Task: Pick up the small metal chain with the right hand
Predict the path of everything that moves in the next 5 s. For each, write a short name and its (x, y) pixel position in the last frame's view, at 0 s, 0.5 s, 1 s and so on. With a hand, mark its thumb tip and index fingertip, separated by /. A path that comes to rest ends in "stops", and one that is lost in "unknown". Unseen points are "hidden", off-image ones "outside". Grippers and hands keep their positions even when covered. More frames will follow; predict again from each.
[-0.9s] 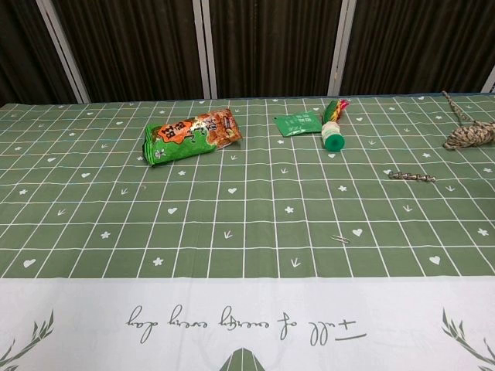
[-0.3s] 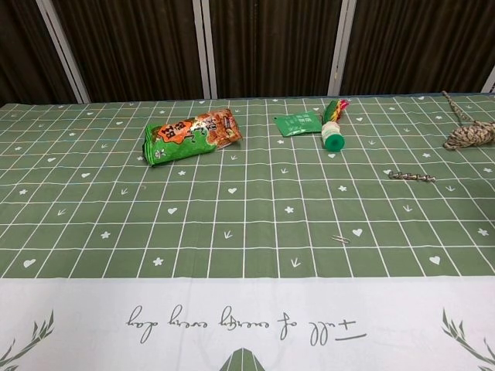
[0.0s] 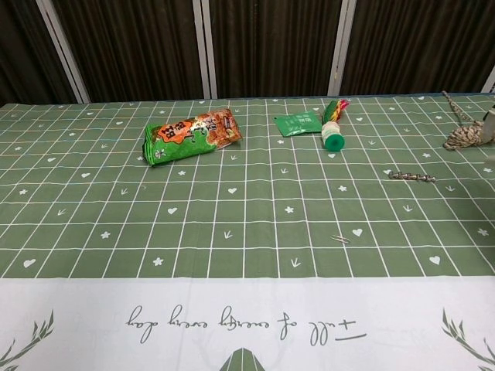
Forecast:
small metal chain: (411, 177) (411, 177) (411, 177) (412, 178) (411, 179) (409, 178) (409, 178) (406, 173) (406, 168) (407, 148) (413, 151)
right robot hand: (485, 161)/(485, 141) (452, 169)/(452, 155) (438, 178)/(441, 167) (435, 180)/(437, 171) (432, 182)/(434, 175) (429, 179)/(431, 172) (422, 182)/(423, 172) (422, 182)/(427, 175) (421, 174)/(427, 168) (418, 152)/(425, 146) (428, 154)/(433, 147)

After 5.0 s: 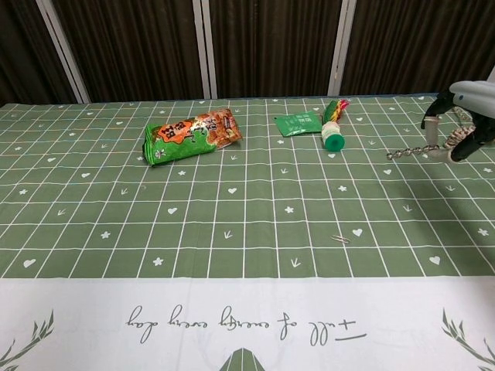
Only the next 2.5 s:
small metal chain: (413, 151) (395, 173) (384, 195) (382, 208) (381, 216) (374, 222)
right robot hand: (428, 154)/(433, 147) (413, 174)/(417, 166) (402, 195)/(404, 187) (398, 208)/(400, 200) (398, 215)/(398, 207) (391, 222)/(392, 214)

